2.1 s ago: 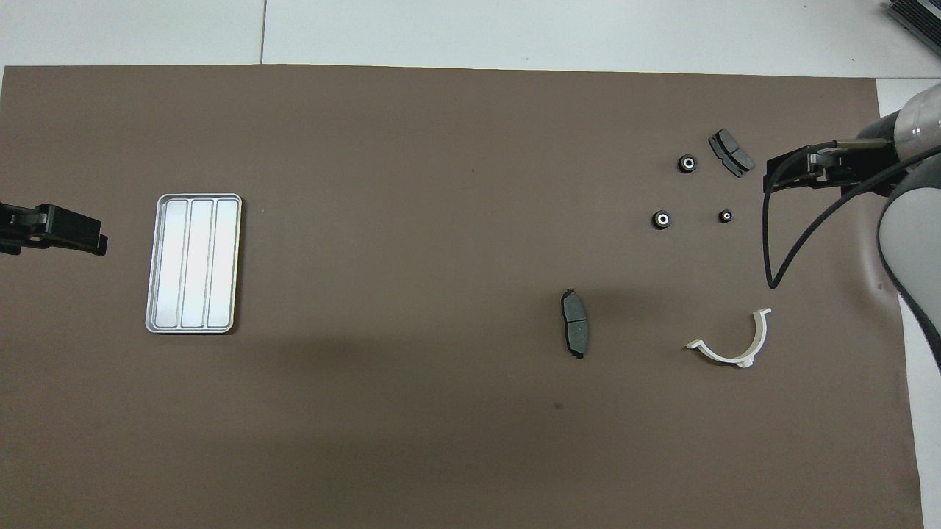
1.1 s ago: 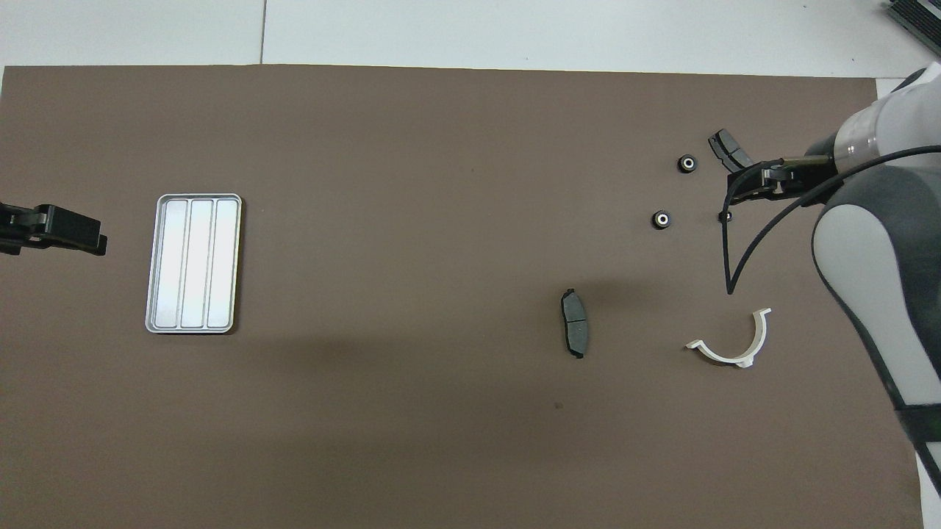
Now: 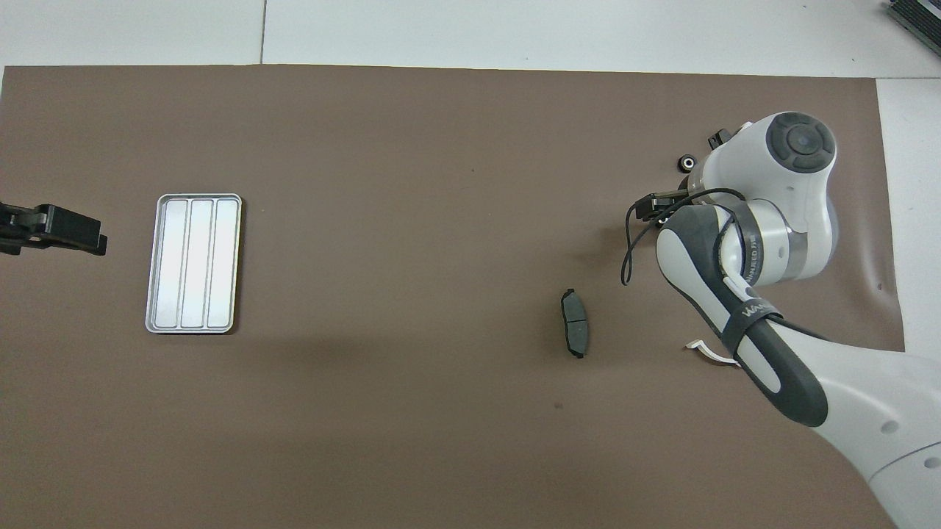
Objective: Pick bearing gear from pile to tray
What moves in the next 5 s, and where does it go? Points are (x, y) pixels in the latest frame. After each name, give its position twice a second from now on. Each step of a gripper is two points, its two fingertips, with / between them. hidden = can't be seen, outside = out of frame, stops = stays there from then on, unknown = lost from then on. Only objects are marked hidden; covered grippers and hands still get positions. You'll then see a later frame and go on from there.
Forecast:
robot's left gripper: (95, 244)/(13, 245) (95, 244)/(13, 245) (95, 244)/(13, 245) (95, 244)/(13, 245) (95, 244)/(13, 245) (106, 228)/(24, 226) (180, 189)/(110, 196) (257, 186)/(197, 204) (364, 216)/(316, 241) (391, 249)/(352, 273) (386, 255)/(358, 273)
robot's right gripper: (696, 211)/(645, 215) (684, 214)/(640, 217) (674, 217)/(648, 219) (668, 215)/(650, 216) (547, 212)/(528, 217) (418, 259)/(399, 264) (379, 260)/(354, 266) (419, 236)/(365, 242) (559, 170)/(506, 174) (689, 145)/(637, 148) (708, 153)/(661, 156)

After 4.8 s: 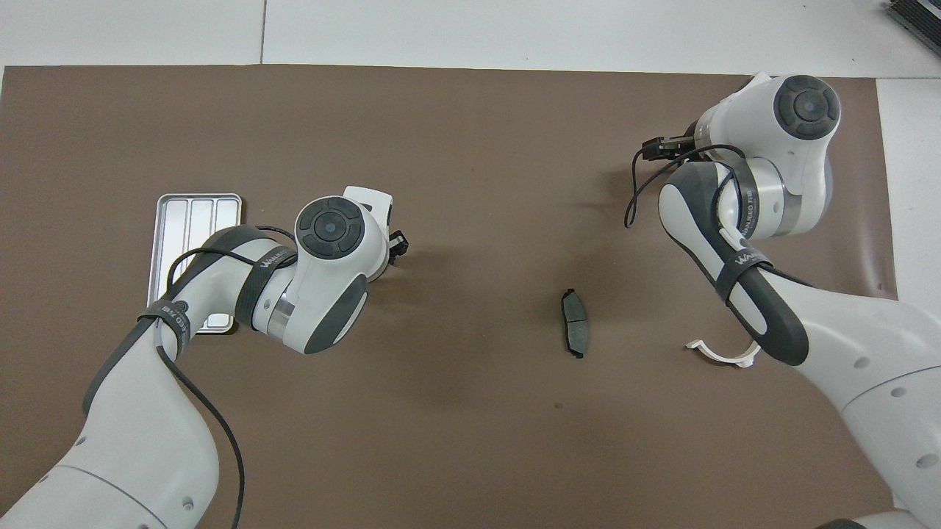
black bearing gear: hidden hidden hidden hidden (187, 262) (206, 275) (206, 275) (206, 275) (206, 275) hidden hidden
robot's left gripper: (386, 256)/(357, 275) (383, 257)/(363, 269) (357, 250)/(341, 261) (202, 242)/(181, 249) (198, 265)/(178, 271) (211, 255)/(168, 267) (183, 206)/(119, 224) (261, 179)/(203, 205) (325, 185)/(275, 214) (381, 224)/(338, 249) (386, 245)/(356, 263)
robot's right gripper: (700, 152)/(652, 154) (716, 154)/(672, 157) (706, 164)/(672, 166) (699, 166)/(680, 167) (670, 157)/(652, 159) (536, 168)/(517, 171) (423, 203)/(403, 207) (380, 246)/(351, 251) (447, 210)/(399, 213) (605, 154)/(558, 156) (731, 171)/(686, 169)

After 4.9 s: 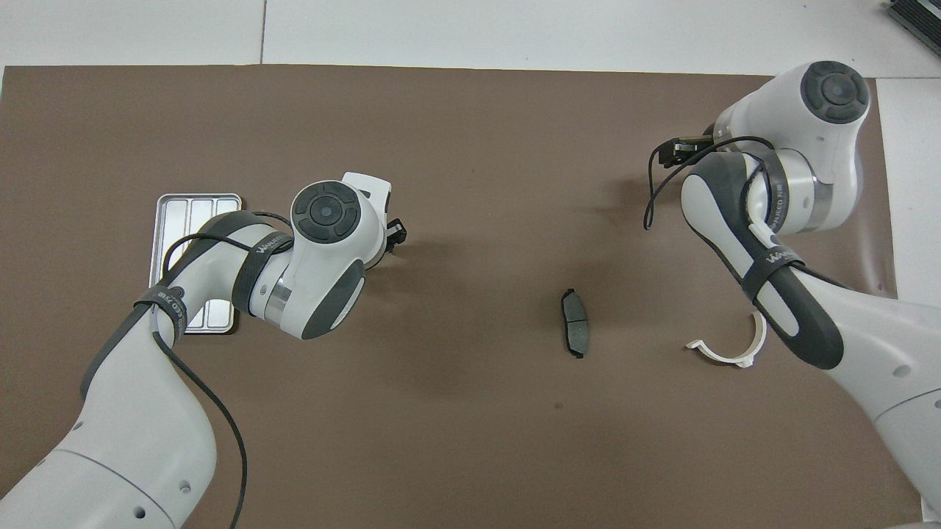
robot's left gripper: (385, 244)/(354, 263) (385, 246)/(360, 261) (359, 239)/(343, 248) (193, 225)/(173, 233) (169, 275)/(151, 282) (183, 282)/(147, 294) (177, 240)/(115, 255) (191, 206)/(123, 224) (215, 197)/(148, 219) (248, 191)/(187, 214) (341, 195)/(289, 222)
robot's right gripper: (713, 163)/(667, 162) (741, 197)/(699, 194) (744, 219)/(710, 216) (745, 216)/(716, 213) (739, 218)/(714, 215) (729, 217)/(716, 215) (690, 193)/(677, 193) (561, 168)/(547, 169) (414, 214)/(400, 217) (419, 217)/(380, 226) (514, 167)/(463, 170)

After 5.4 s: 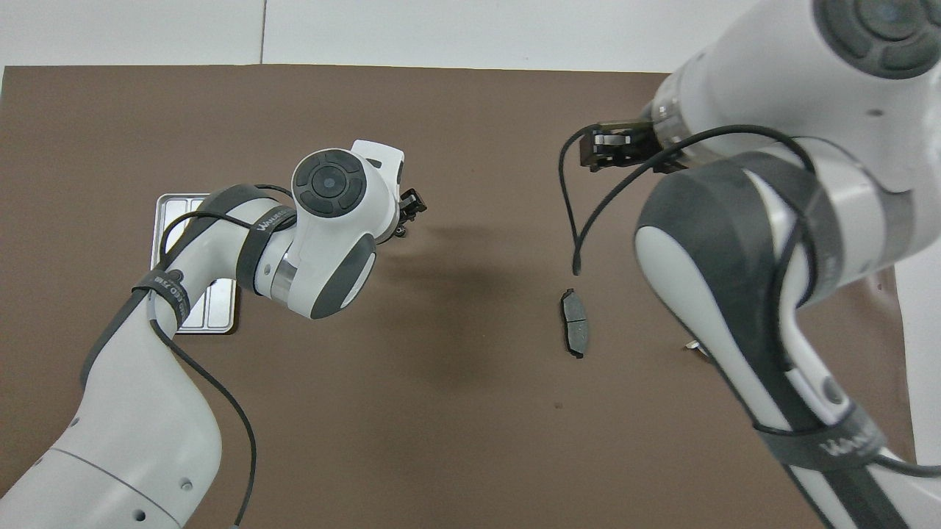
small black bearing gear: (400, 231) hidden hidden hidden hidden hidden (190, 234) (190, 235) hidden (190, 235) (190, 235)
robot's left gripper: (407, 213)/(362, 239) (411, 218)/(382, 236) (410, 228)/(386, 242) (397, 227)/(388, 232) (317, 198)/(307, 204) (171, 209)/(159, 213) (193, 234)/(174, 239) (211, 231)/(156, 237) (247, 251)/(185, 248) (178, 254)/(104, 260) (119, 253)/(35, 263)
robot's right gripper: (657, 164)/(599, 163) (822, 198)/(743, 190) (834, 233)/(758, 226) (818, 250)/(742, 245) (835, 249)/(760, 242) (842, 248)/(766, 241) (843, 249)/(767, 242) (843, 251)/(766, 243) (853, 259)/(775, 251) (880, 247)/(797, 240) (873, 246)/(790, 238)

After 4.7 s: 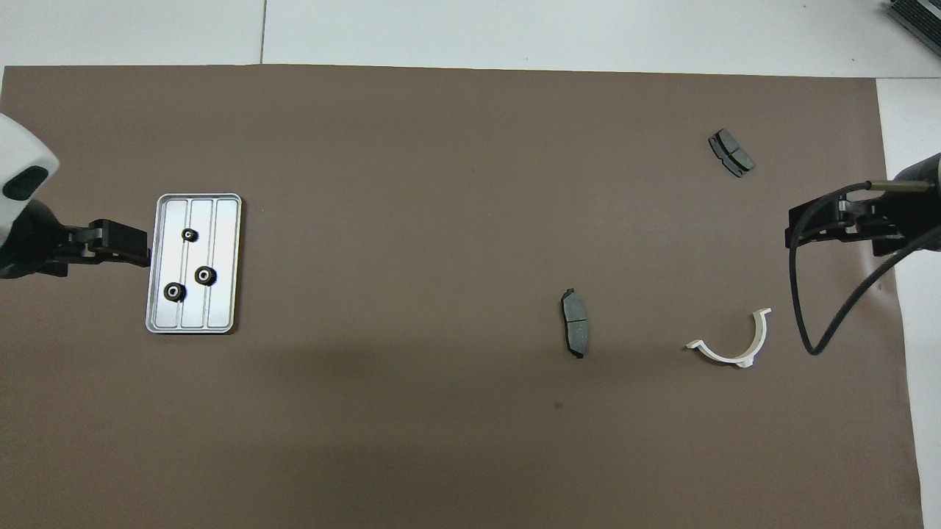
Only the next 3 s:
robot's left gripper: (140, 256)/(61, 266) (122, 253)/(39, 262) (124, 254)/(40, 263) (124, 254)/(40, 263) (124, 254)/(40, 263) (124, 257)/(41, 266) (129, 265)/(46, 274)

